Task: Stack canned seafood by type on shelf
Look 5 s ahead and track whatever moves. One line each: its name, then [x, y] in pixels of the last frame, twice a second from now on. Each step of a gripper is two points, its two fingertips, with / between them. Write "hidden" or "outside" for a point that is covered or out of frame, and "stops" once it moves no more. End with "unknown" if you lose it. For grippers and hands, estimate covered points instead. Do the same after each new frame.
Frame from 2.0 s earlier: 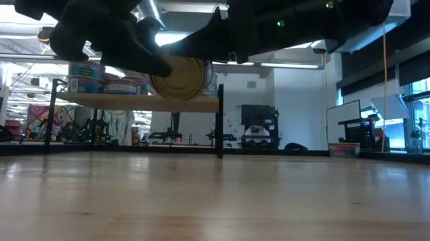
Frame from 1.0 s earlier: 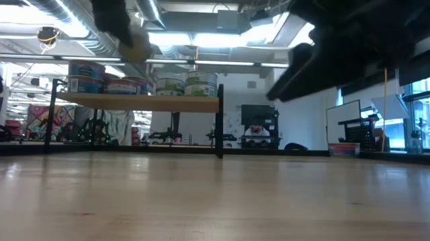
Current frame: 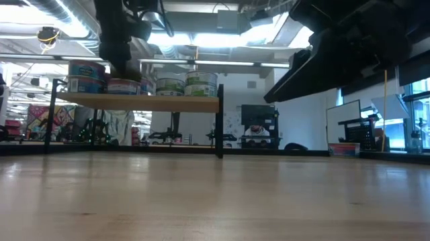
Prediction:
blue and pink salmon can: [344, 150] [344, 150] [344, 150] [344, 150] [344, 150] [344, 150] [344, 150] [326, 151] [307, 151] [288, 153] [253, 153]
robot's left gripper: [124, 65]/[123, 74] [124, 70]/[123, 78] [154, 46]/[152, 41] [151, 76]/[143, 64] [129, 99]/[122, 88] stops
robot's right gripper: [278, 79]/[267, 84] [278, 79]/[267, 84] [277, 78]/[267, 84] [290, 83]/[294, 81] [310, 112]/[316, 109] [333, 123]/[333, 123] [334, 137]/[334, 137] [319, 141]/[319, 140] [299, 143]/[299, 143] [286, 143]/[286, 143] [252, 142]/[252, 142]

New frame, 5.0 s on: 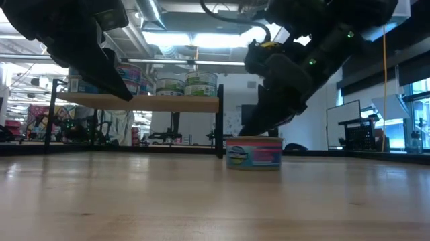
blue and pink salmon can: [253, 153] [234, 154] [240, 155] [240, 155] [233, 153] [220, 149] [217, 149] [214, 148] [207, 146] [205, 141] [225, 135]
robot's left gripper: [132, 98]/[124, 89] [144, 91]/[140, 78] [193, 91]/[193, 79] [227, 124]/[227, 123] [227, 144]/[227, 144] [202, 146]/[202, 146] [201, 147]/[201, 147] [200, 146]/[200, 146] [190, 143]/[190, 143] [191, 142]/[191, 142] [192, 133]/[193, 132]
robot's right gripper: [252, 142]/[252, 142] [221, 123]/[221, 123] [264, 81]/[264, 81] [285, 105]/[285, 105] [283, 104]/[282, 104] [274, 95]/[268, 98] [248, 123]/[227, 93] [251, 151]/[226, 112] [238, 160]/[212, 116] [222, 165]/[201, 127] [224, 136]/[215, 115]

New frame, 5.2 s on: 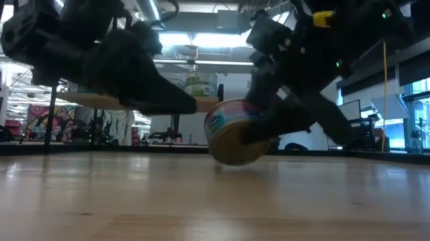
blue and pink salmon can: [238, 133] [227, 122] [215, 112] [204, 101] [184, 86] [164, 72] [161, 79] [164, 85] stops
robot's left gripper: [195, 111]/[195, 106] [201, 95]/[194, 94] [202, 95]/[196, 97] [201, 93]/[195, 96] [170, 61]/[168, 66] [159, 53]/[161, 62] [161, 76]/[161, 87] [164, 81]/[165, 95] [165, 74]/[167, 86] [164, 72]/[167, 85] [174, 62]/[175, 62]
robot's right gripper: [241, 126]/[233, 110] [231, 109]/[229, 99] [208, 83]/[210, 81] [203, 76]/[205, 77] [261, 83]/[254, 83] [262, 104]/[255, 101] [266, 117]/[258, 112] [265, 117]/[258, 111] [263, 116]/[257, 111] [262, 115]/[256, 110] [277, 98]/[262, 103]

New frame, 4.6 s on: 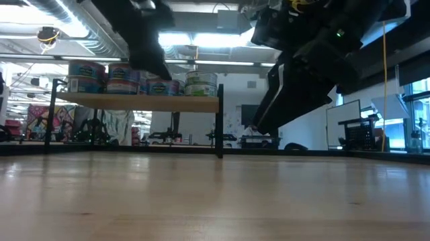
blue and pink salmon can: hidden hidden hidden hidden hidden [324, 158] [255, 156] [237, 155] stops
robot's left gripper: [166, 70]/[169, 81] [173, 62]/[173, 59] [180, 88]/[177, 90] [182, 99]/[179, 104] [182, 99]/[178, 104] [180, 100]/[179, 103] [177, 98]/[176, 97] [192, 94]/[191, 83] [217, 112]/[216, 111] [233, 124]/[233, 124] [234, 149]/[234, 149]
robot's right gripper: [262, 114]/[256, 110] [313, 85]/[287, 96] outside outside outside [372, 141]/[369, 143] [275, 144]/[275, 146] [250, 83]/[249, 89] [273, 78]/[270, 84] [270, 69]/[264, 80] [277, 75]/[263, 93]

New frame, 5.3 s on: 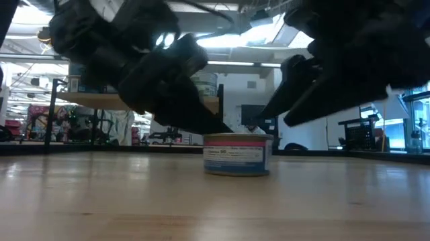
blue and pink salmon can: [238, 155] [231, 151] [225, 148] [222, 145] [219, 142] [241, 132] [222, 111] [212, 98] [206, 91] [195, 83] [182, 74]
robot's left gripper: [225, 152]/[225, 152] [210, 148]/[210, 148] [210, 148]/[210, 148] [210, 147]/[210, 147] [214, 137]/[214, 136] [209, 99]/[202, 90] [210, 92]/[198, 92] [210, 92]/[198, 95] [208, 89]/[200, 90] [182, 60]/[179, 62] [171, 27]/[172, 33]
robot's right gripper: [289, 99]/[265, 100] [253, 130]/[236, 96] [261, 157]/[234, 115] [243, 163]/[221, 123] [234, 154]/[224, 131] [253, 122]/[244, 106] [231, 89]/[229, 84] [211, 67]/[215, 70] [206, 56]/[211, 63] [272, 53]/[262, 60] [282, 107]/[272, 100]

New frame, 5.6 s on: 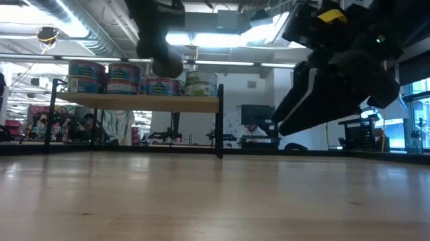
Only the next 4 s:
blue and pink salmon can: [167, 63] [166, 66] [166, 68] [164, 68] [162, 68] [161, 69] stops
robot's left gripper: [168, 58]/[168, 65] [167, 66]/[166, 74] [169, 68]/[168, 79] [163, 68]/[160, 78] [162, 65]/[160, 74] [160, 66]/[157, 75] [157, 65]/[153, 75] [162, 46]/[159, 57] [147, 38]/[141, 32]
robot's right gripper: [283, 116]/[275, 107] [283, 116]/[275, 107] [283, 116]/[275, 107] [283, 116]/[275, 107] [281, 114]/[274, 106] [281, 114]/[274, 107] [281, 114]/[274, 107] [282, 114]/[274, 107] [282, 67]/[271, 76]

